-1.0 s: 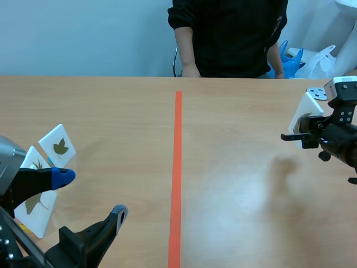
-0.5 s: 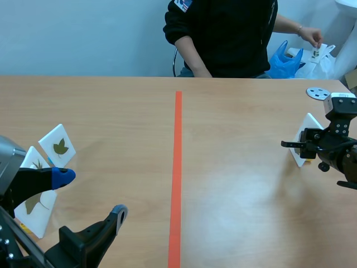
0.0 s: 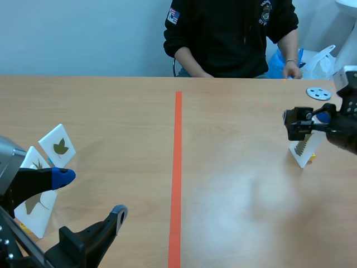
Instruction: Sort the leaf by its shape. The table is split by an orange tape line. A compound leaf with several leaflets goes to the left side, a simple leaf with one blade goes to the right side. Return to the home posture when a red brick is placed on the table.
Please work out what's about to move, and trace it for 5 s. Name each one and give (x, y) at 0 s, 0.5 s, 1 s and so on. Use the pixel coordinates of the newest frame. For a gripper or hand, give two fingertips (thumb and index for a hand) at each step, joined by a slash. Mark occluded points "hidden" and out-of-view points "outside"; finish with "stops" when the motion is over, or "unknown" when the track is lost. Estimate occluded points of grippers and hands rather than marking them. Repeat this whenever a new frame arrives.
white card with sprig of oval leaflets: hidden hidden hidden (208, 75) (190, 132) (175, 179) (175, 179) (175, 179) (175, 179) (174, 180) (173, 161)
hand on the left: outside outside outside (206, 75)/(199, 80) (200, 132)/(173, 133) (202, 150)/(163, 152) (193, 73)/(187, 78) outside outside outside outside
hand on the right: (285, 79)/(295, 80) (252, 78)/(258, 81) outside outside outside outside outside (307, 75)/(308, 79) outside (288, 64)/(292, 60) outside
robot's right gripper: (287, 113)/(318, 114) (302, 110)/(344, 101) (276, 175)/(318, 159) (274, 183)/(316, 166) (273, 182)/(317, 165) (269, 193)/(313, 168) (231, 177)/(269, 147) (193, 190)/(223, 155) (154, 202)/(183, 167) (161, 203)/(176, 186) (166, 192)/(168, 189)

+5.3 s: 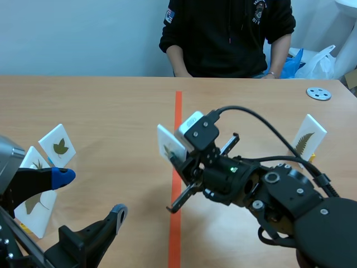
white card with sprig of oval leaflets: (172, 147) (242, 123) (299, 146) (307, 157) (308, 165) stops
red and green brick flower: hidden hidden hidden hidden hidden hidden hidden (258, 55) (208, 118) (176, 161) (177, 161)
hand on the left: outside outside outside outside outside outside outside (254, 46)/(269, 52) (223, 120)/(210, 114) (206, 164)/(162, 140) outside
robot's right gripper: (174, 154)/(176, 152) (241, 134)/(245, 133) (292, 162)/(295, 162) (305, 166)/(308, 166) (290, 165)/(321, 166) (296, 129)/(341, 125) (274, 156)/(325, 139) (261, 167)/(312, 150) stops

